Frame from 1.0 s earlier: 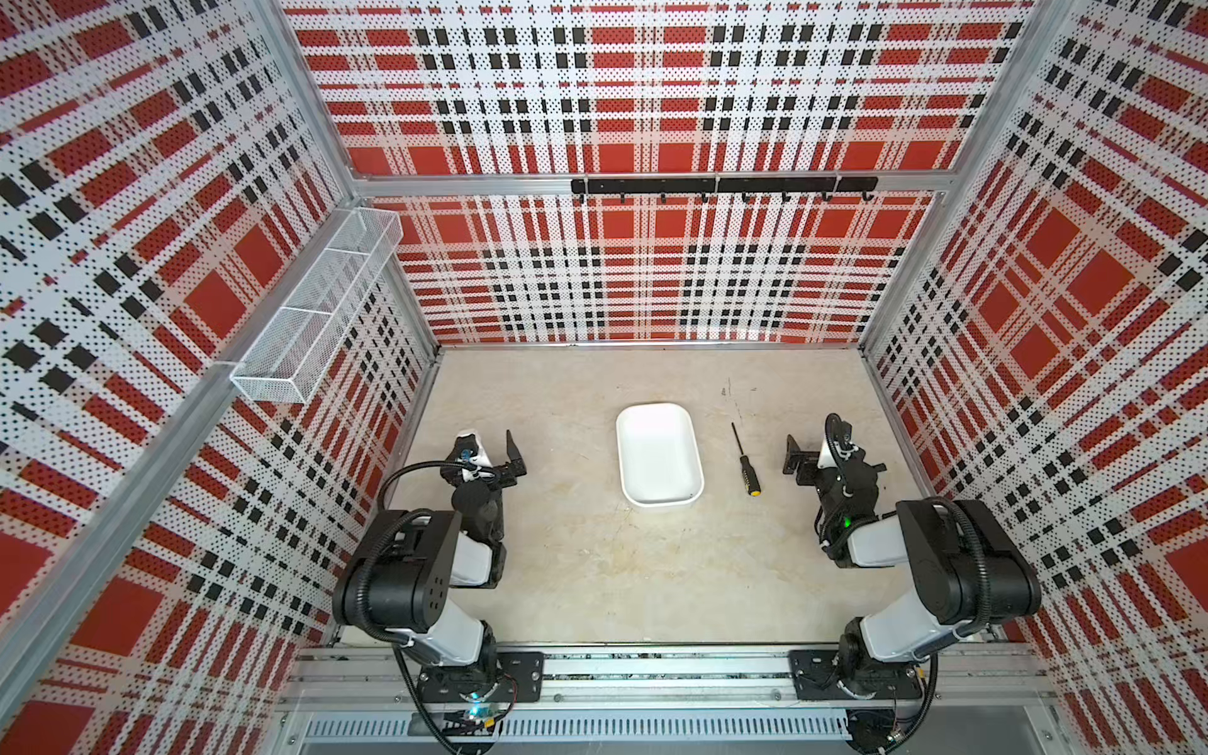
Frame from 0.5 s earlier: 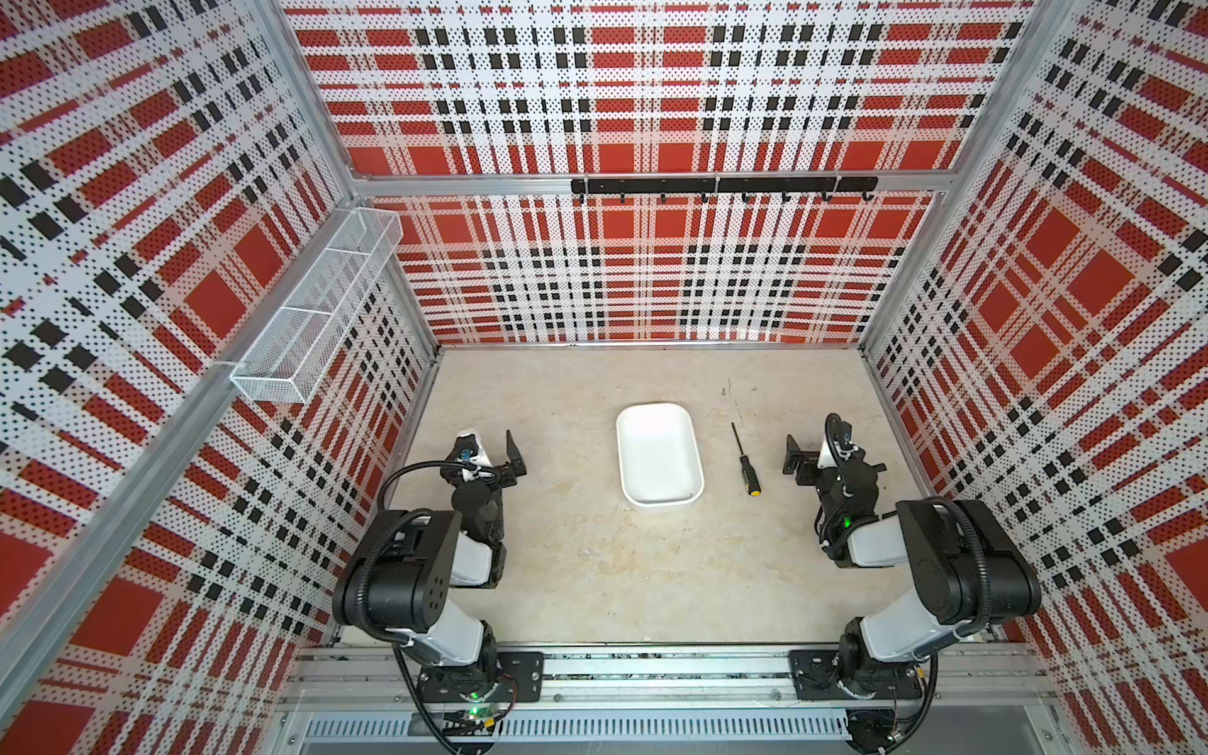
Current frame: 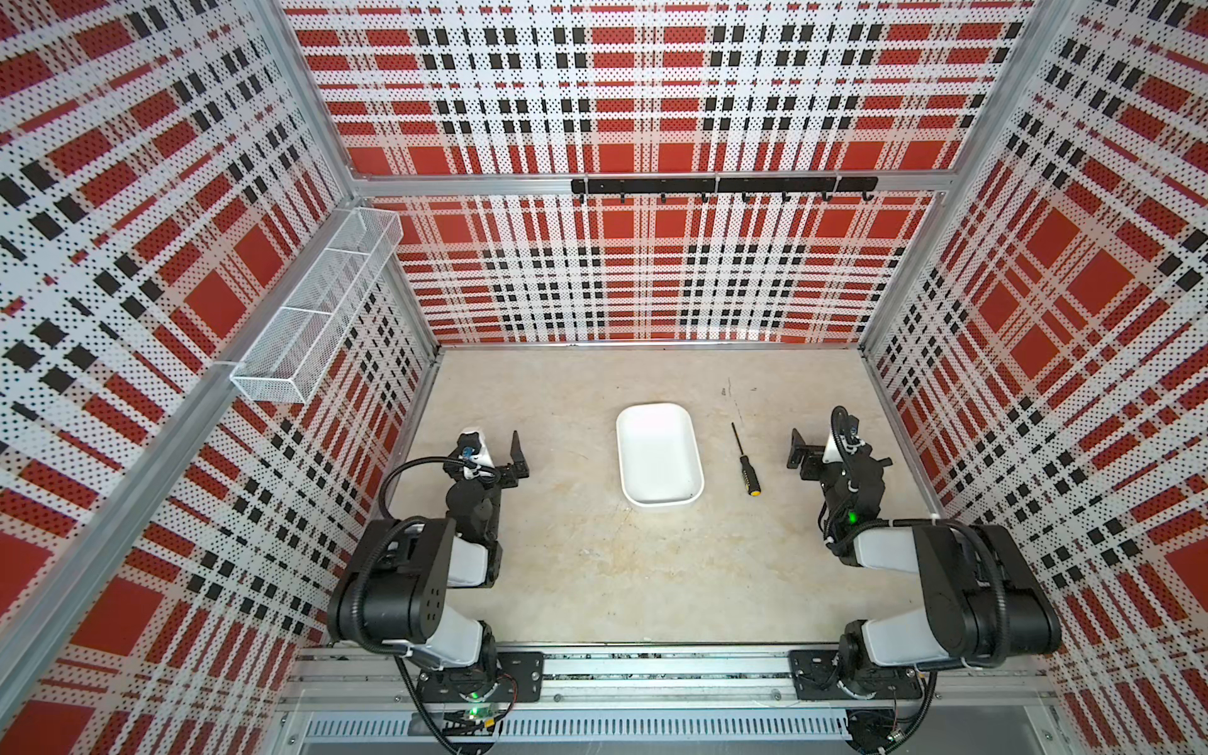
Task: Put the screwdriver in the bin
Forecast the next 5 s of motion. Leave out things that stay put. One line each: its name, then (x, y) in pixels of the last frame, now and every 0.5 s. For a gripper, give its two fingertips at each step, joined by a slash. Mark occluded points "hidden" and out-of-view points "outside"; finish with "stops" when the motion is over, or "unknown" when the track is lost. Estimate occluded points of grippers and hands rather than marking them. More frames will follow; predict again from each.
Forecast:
black and yellow screwdriver: (746, 461) (746, 461) (746, 461) (746, 461) (746, 461) (745, 456) (743, 439) (718, 417) (679, 429) (668, 454) (666, 461)
left gripper: (478, 430)/(515, 428) (509, 414)/(552, 416) (548, 421)/(585, 427) (583, 445)/(608, 455) stops
right gripper: (793, 428)/(834, 425) (769, 432)/(785, 417) (731, 461)/(748, 448) (732, 474)/(751, 465) (734, 476)/(753, 471) (740, 473)/(753, 470) (740, 457)/(753, 454) (713, 436)/(728, 433) (673, 448)/(688, 446) (663, 470)/(676, 468) (660, 476)/(674, 474)

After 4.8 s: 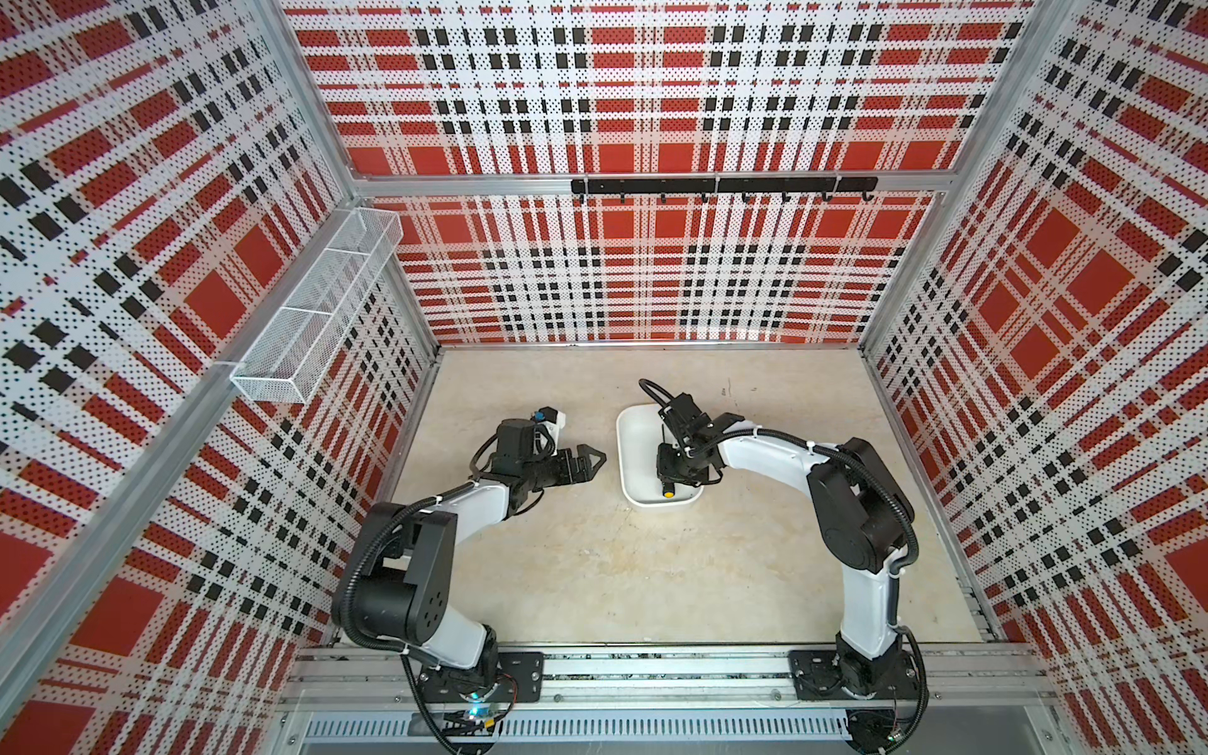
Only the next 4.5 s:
left gripper: (583, 445)/(608, 457) (583, 445)/(608, 457) (583, 445)/(608, 457) (583, 445)/(608, 457) (529, 437)/(564, 437) (479, 432)/(523, 428) (453, 440)/(500, 435) (453, 443)/(499, 436) (465, 435)/(507, 430) (472, 430)/(511, 427)
right gripper: (661, 478)/(674, 476) (659, 475)/(674, 473) (657, 474)/(676, 472) (657, 474)/(677, 472) (702, 456)/(724, 450) (765, 462)/(795, 454) (805, 468)/(843, 463) (806, 453)/(845, 453) (799, 440)/(837, 439) (795, 432)/(832, 430)

